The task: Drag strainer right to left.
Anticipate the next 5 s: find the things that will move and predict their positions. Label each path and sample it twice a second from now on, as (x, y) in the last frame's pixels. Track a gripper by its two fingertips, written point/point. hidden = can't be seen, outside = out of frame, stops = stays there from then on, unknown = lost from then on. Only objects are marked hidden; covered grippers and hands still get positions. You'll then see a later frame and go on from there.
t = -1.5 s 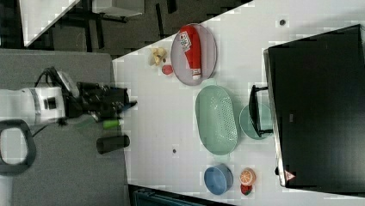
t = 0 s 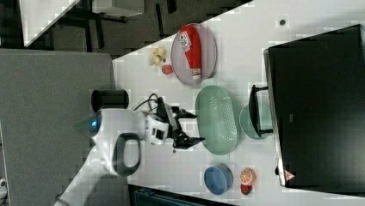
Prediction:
green oval strainer: (218, 120) (218, 120) (217, 120) (211, 120) (200, 123) (188, 126) (179, 125) (170, 124) (162, 123) (156, 123) (151, 123)
black robot gripper: (197, 116)/(205, 139) (206, 109)/(213, 131) (213, 104)/(217, 126) (208, 108)/(211, 129) (196, 112)/(199, 133) (183, 115)/(186, 135) (175, 113)/(177, 133) (166, 112)/(168, 131) (159, 112)/(160, 131) (154, 113)/(155, 131) (147, 112)/(149, 130)

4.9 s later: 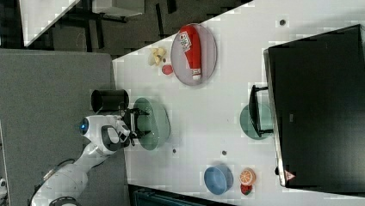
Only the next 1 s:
black robot gripper: (149, 114)/(151, 131) (141, 107)/(145, 125) (133, 100)/(140, 119)

